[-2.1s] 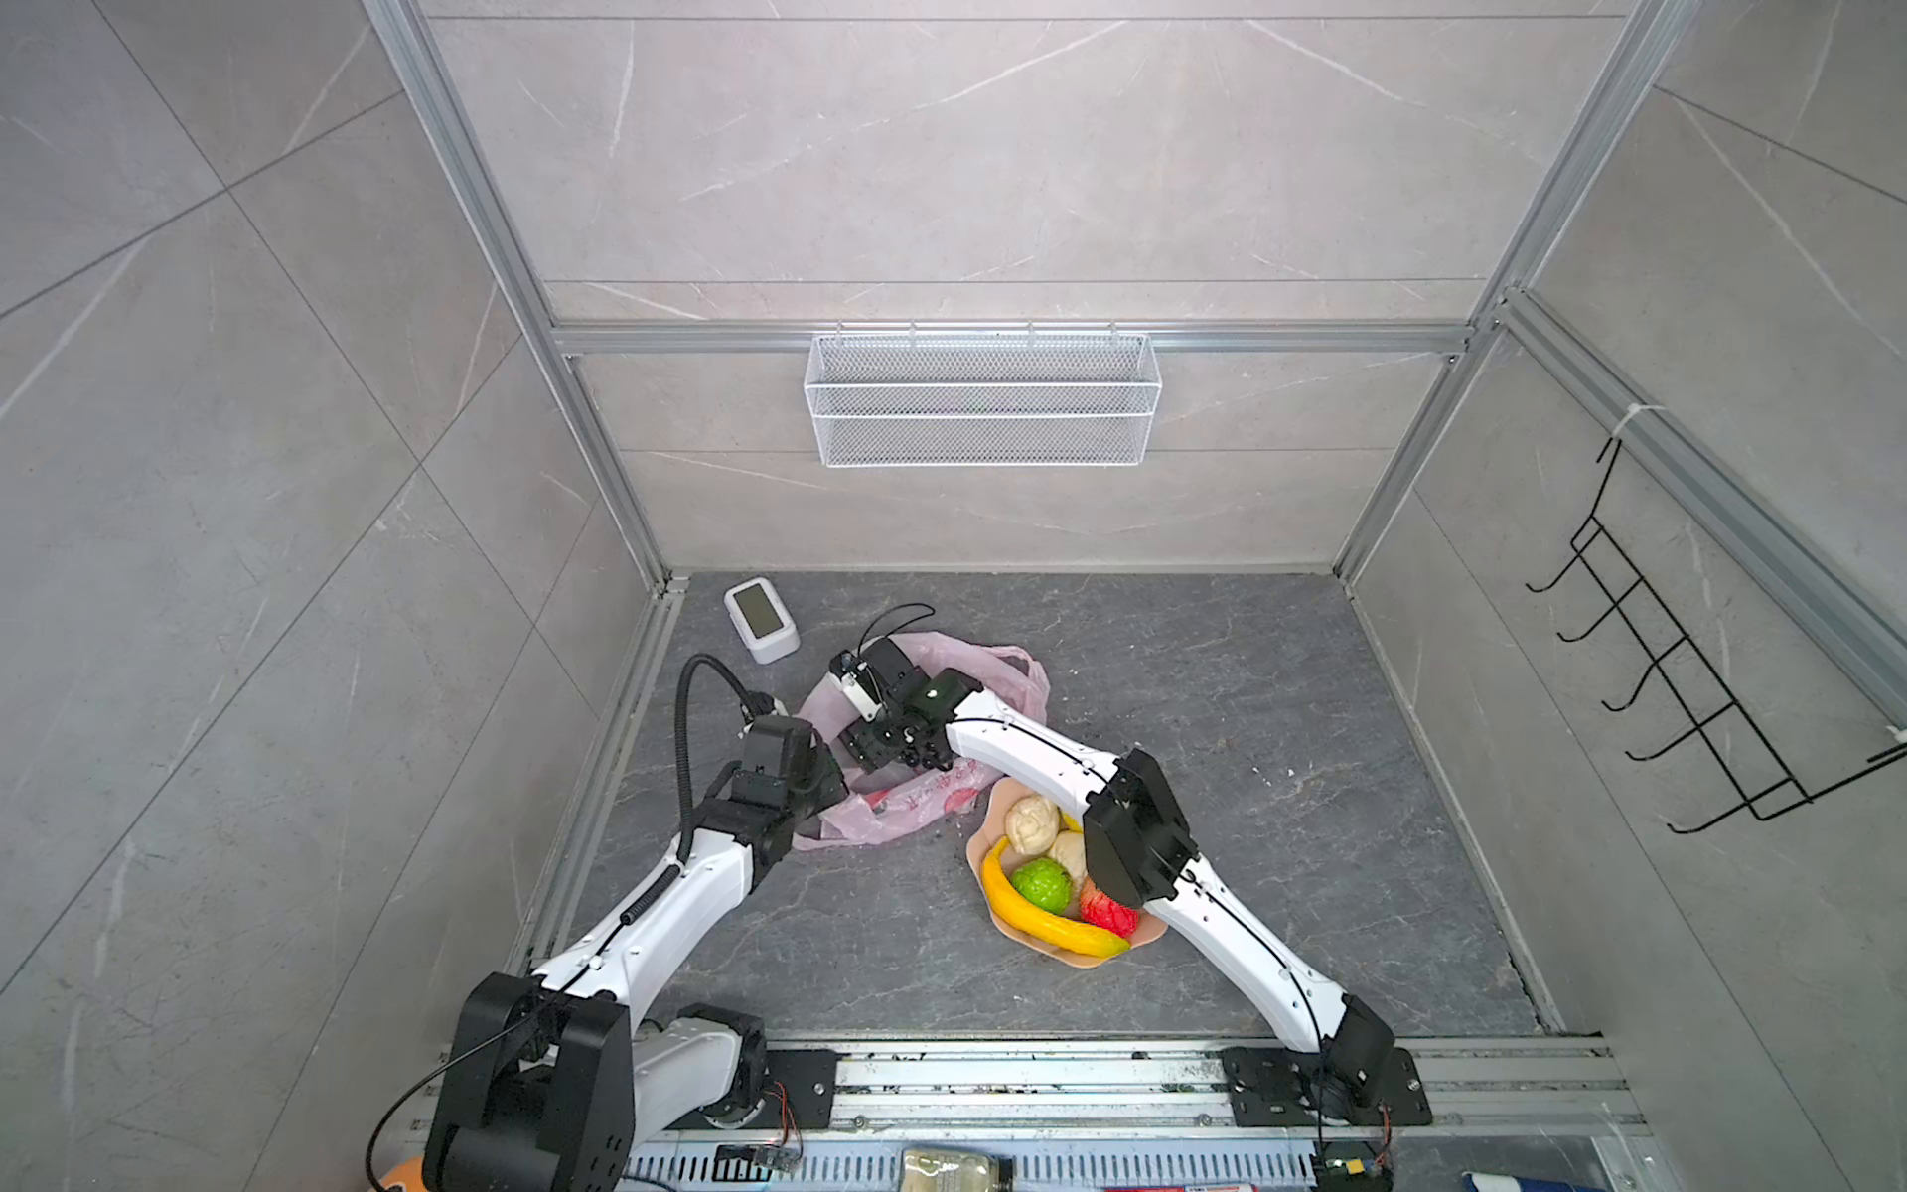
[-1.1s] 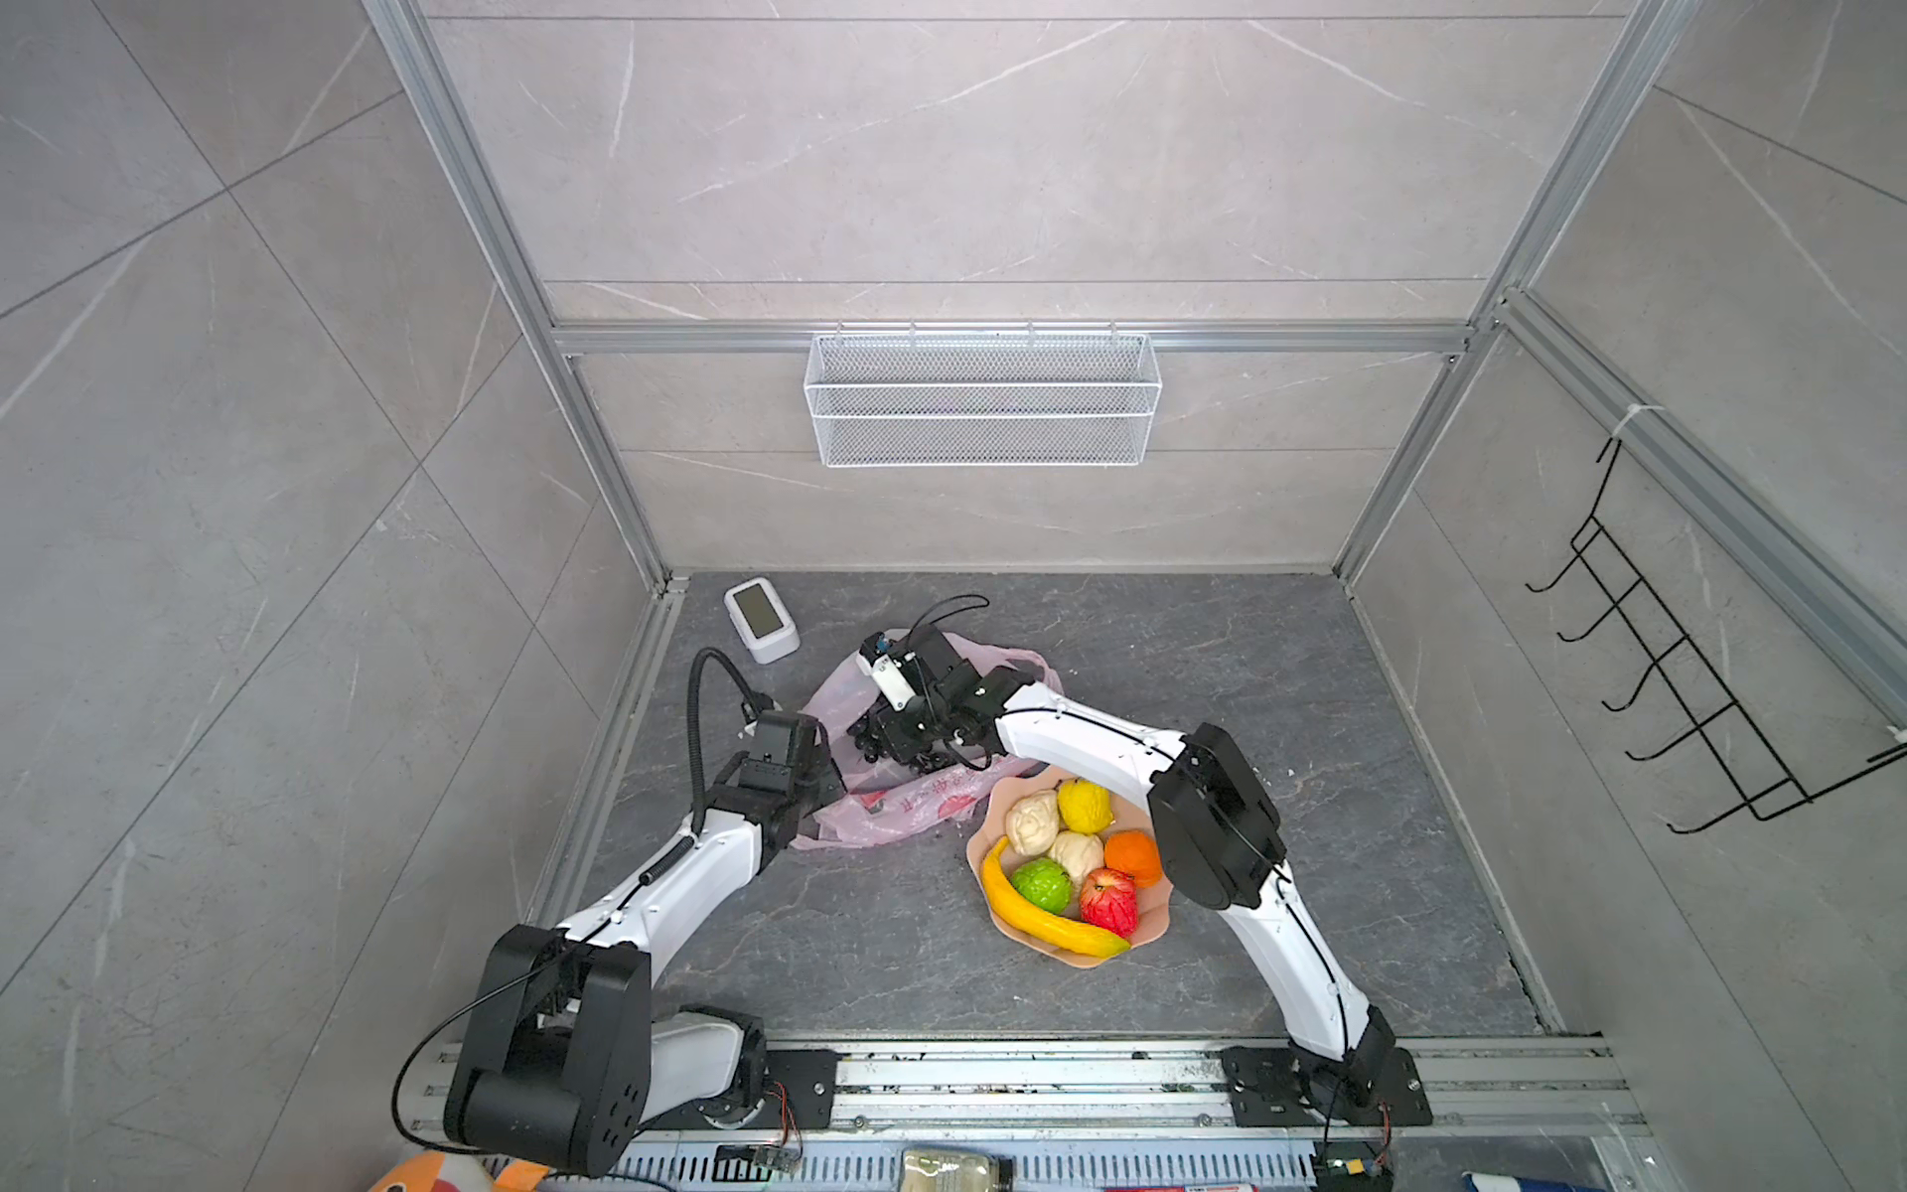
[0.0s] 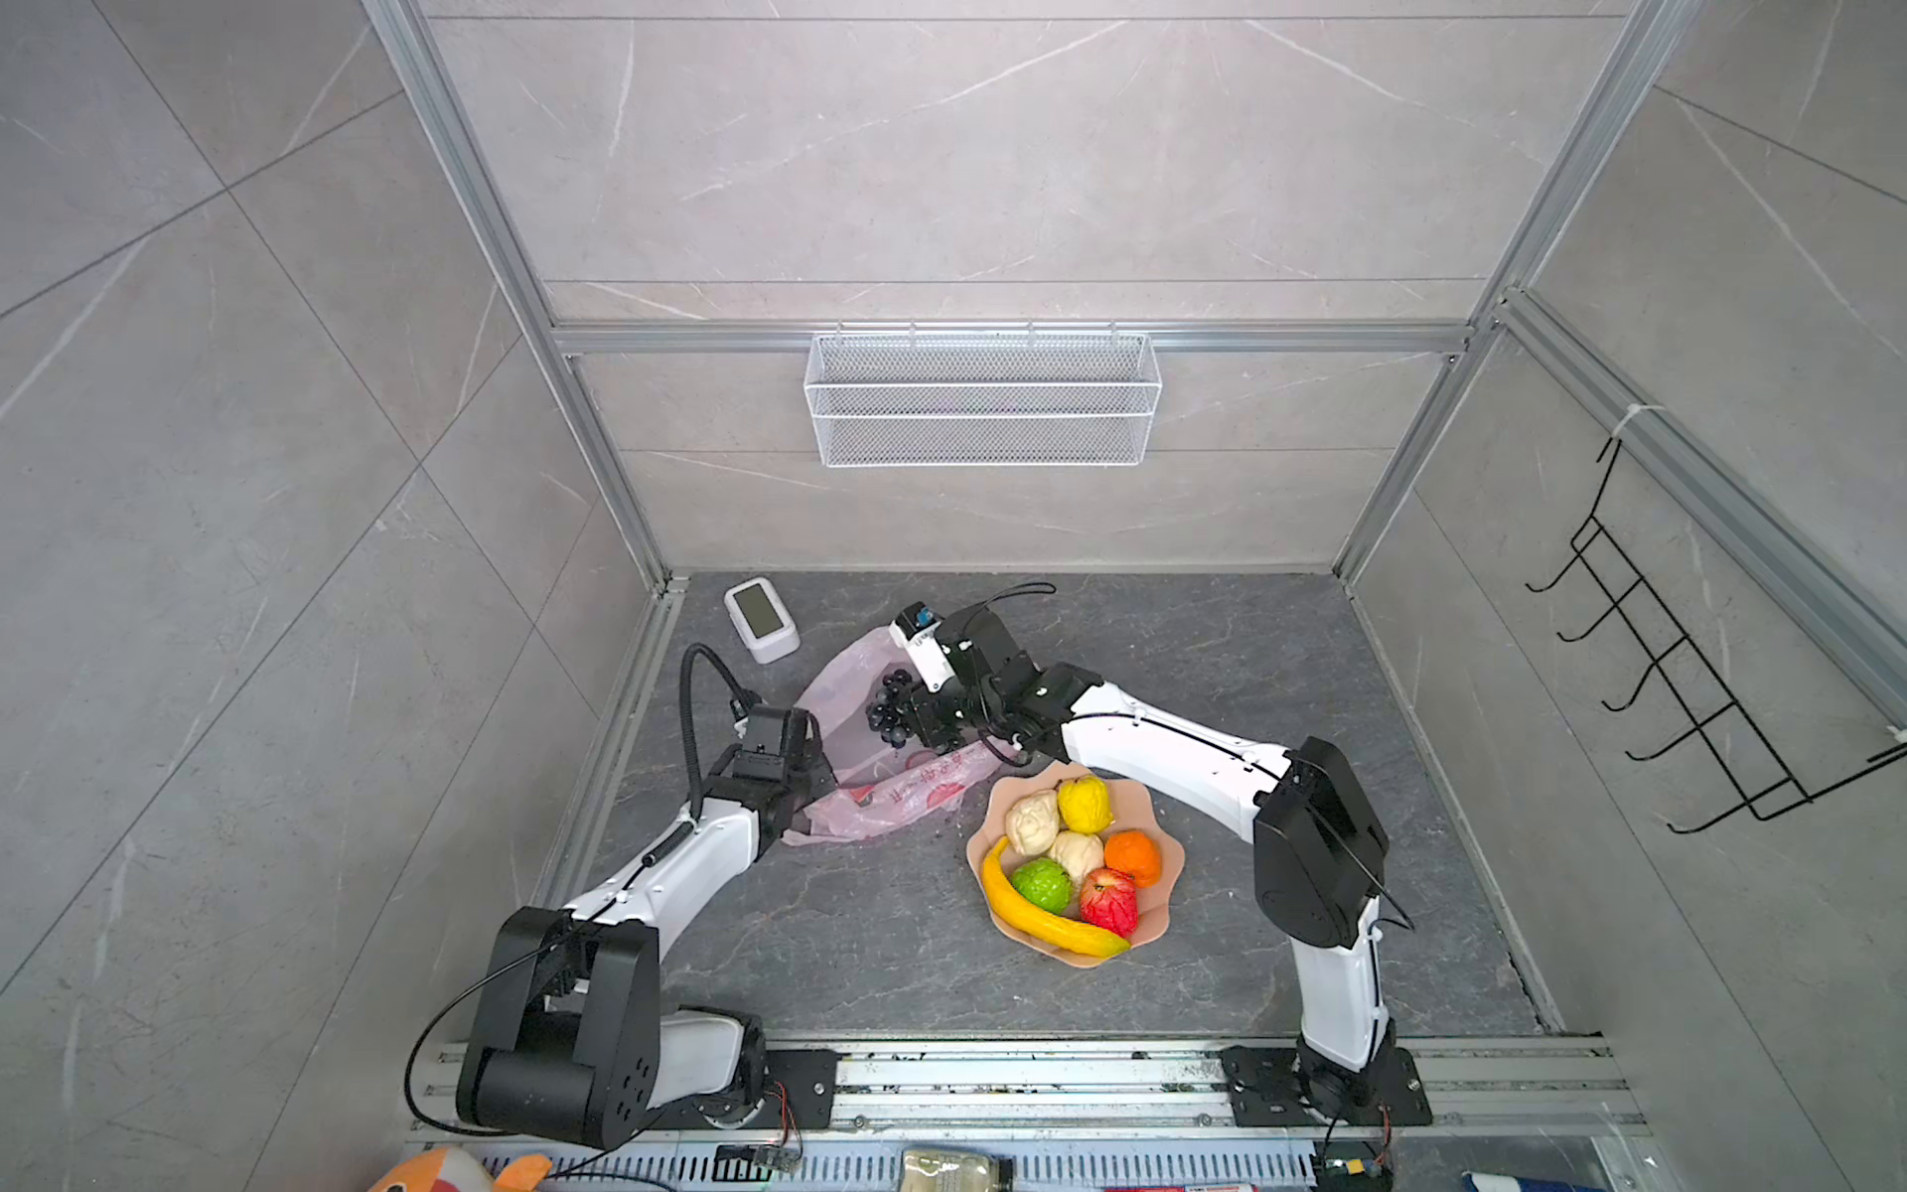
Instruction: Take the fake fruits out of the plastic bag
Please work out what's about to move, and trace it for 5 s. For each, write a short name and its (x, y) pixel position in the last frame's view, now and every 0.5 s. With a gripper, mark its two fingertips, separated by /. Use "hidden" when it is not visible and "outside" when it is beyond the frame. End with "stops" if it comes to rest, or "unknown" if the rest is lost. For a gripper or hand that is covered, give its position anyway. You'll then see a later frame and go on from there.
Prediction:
dark grape bunch: (903, 709) (998, 706) (1070, 771) (1086, 811) (1088, 838) stops
pink plastic bag: (903, 733) (906, 730) (908, 730) (909, 730) (909, 730) (909, 730) (909, 730) (909, 728) (953, 684) (1007, 631) (1037, 606)
left gripper: (825, 784)/(831, 793) (825, 784)/(831, 793) (825, 784)/(831, 793) (825, 784)/(831, 793) (825, 784)/(831, 793) (825, 784)/(831, 793) (825, 784)/(831, 793) (827, 782)/(833, 791) (872, 724)/(875, 735) (927, 653)/(926, 667) (962, 614)/(962, 632)
right gripper: (903, 700)/(915, 721) (1007, 703)/(1016, 724) (1077, 765)/(1086, 786) (1080, 799)/(1091, 819) (1067, 820)/(1080, 841) (1062, 823)/(1076, 844) (1063, 825)/(1078, 846) (1066, 818)/(1088, 851) (1105, 815)/(1120, 854) (1152, 812)/(1158, 857) (1186, 818)/(1189, 864)

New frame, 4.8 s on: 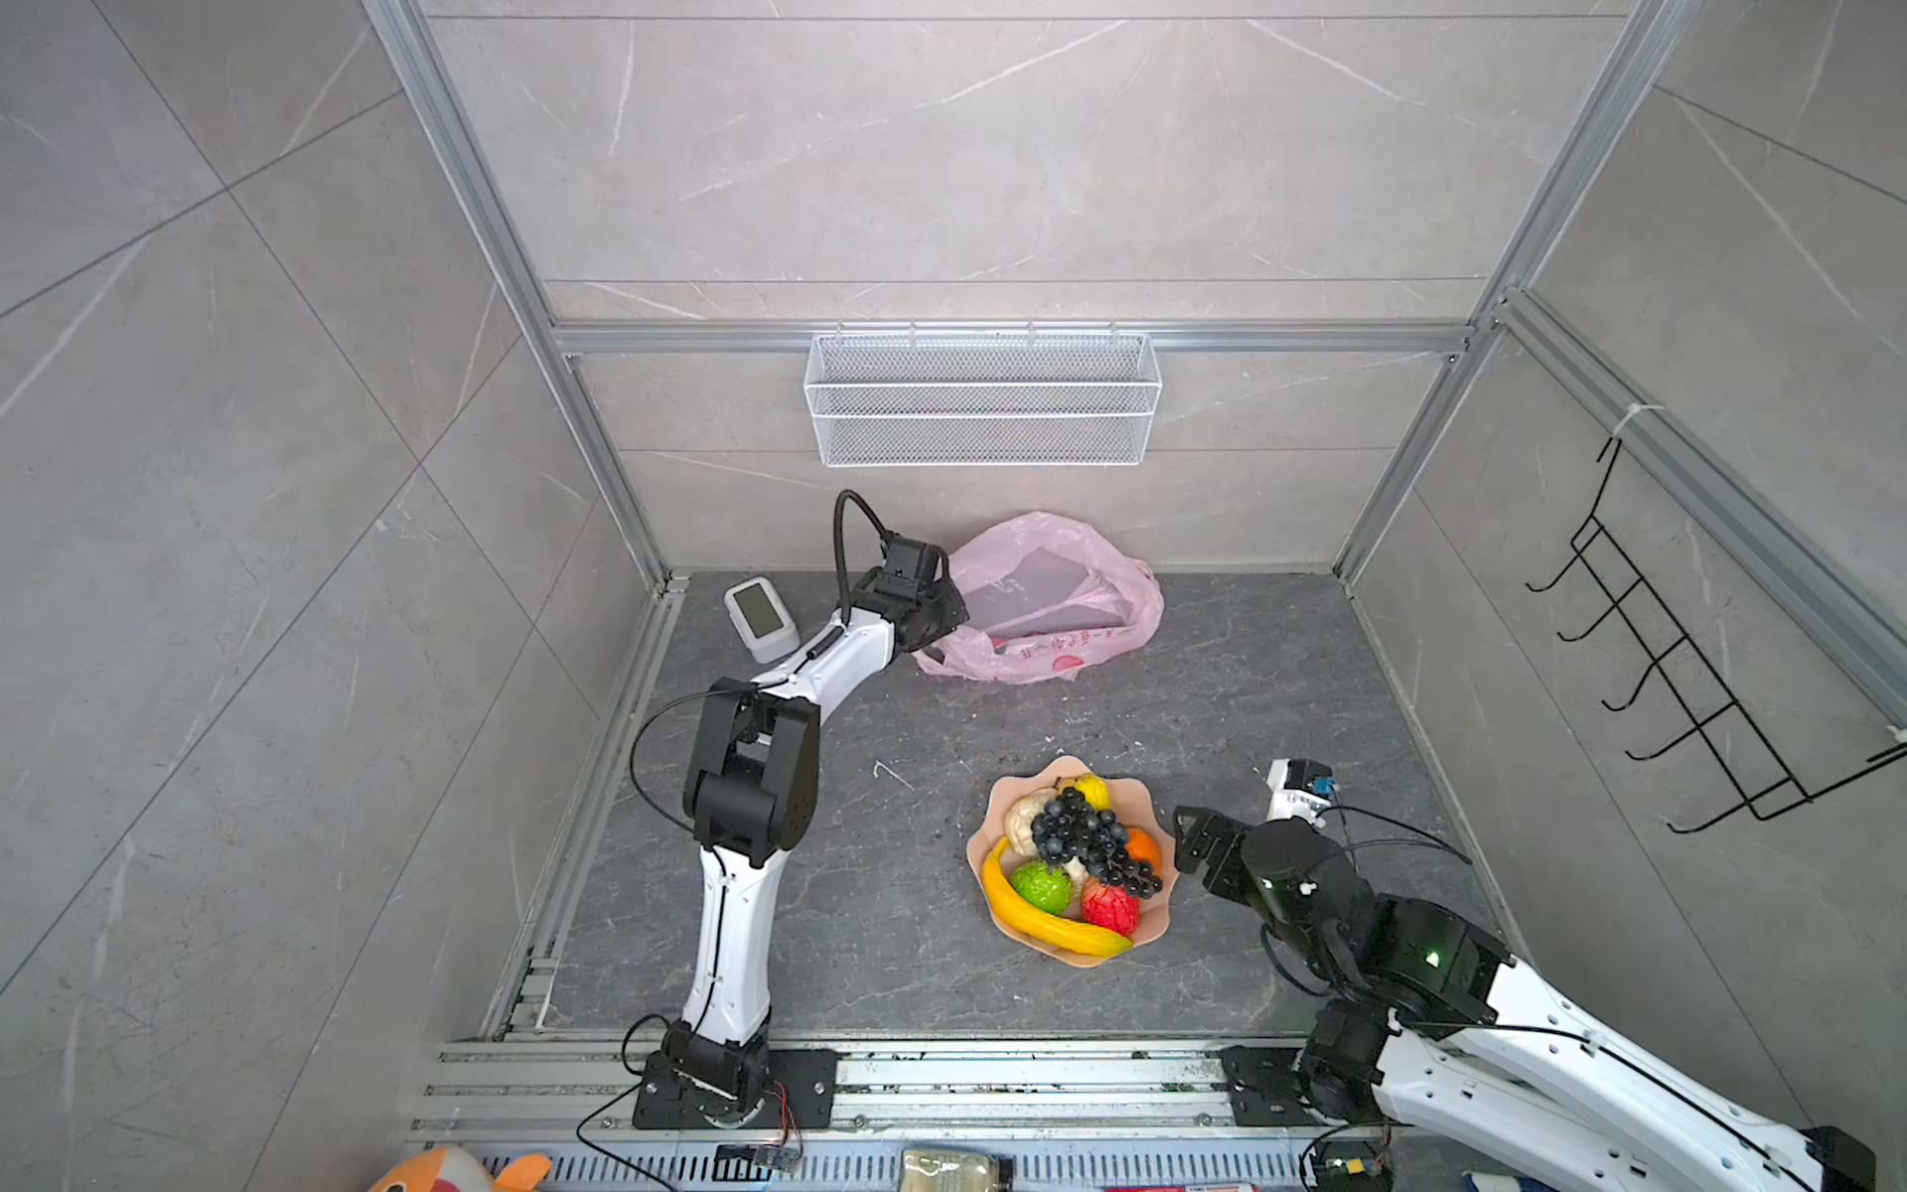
dark grape bunch: (1091, 840) (1091, 840) (1091, 840) (1091, 840) (1086, 838) (1068, 830) (1037, 819) stops
peach scalloped fruit bowl: (1076, 864) (1076, 864) (1076, 864) (1076, 864) (1071, 862) (1055, 854) (1028, 843) (1013, 838) stops
left gripper: (959, 611)/(957, 626) (960, 619)/(964, 645) (930, 641)/(936, 685) (885, 703)/(894, 745) (876, 713)/(885, 755) (876, 710)/(885, 752) (874, 707)/(883, 751) (871, 709)/(880, 753) (868, 714)/(877, 761) (817, 739)/(845, 756) (771, 766)/(813, 775)
right gripper: (1180, 811)/(1180, 858) (1190, 830)/(1195, 874) (1175, 846)/(1179, 888) (1149, 846)/(1162, 888) (1135, 839)/(1152, 879) (1111, 828)/(1131, 864) (1082, 811)/(1102, 847) (1066, 803)/(1087, 839) (1090, 804)/(1108, 847) (1161, 743)/(1153, 794) (1206, 734)/(1198, 778)

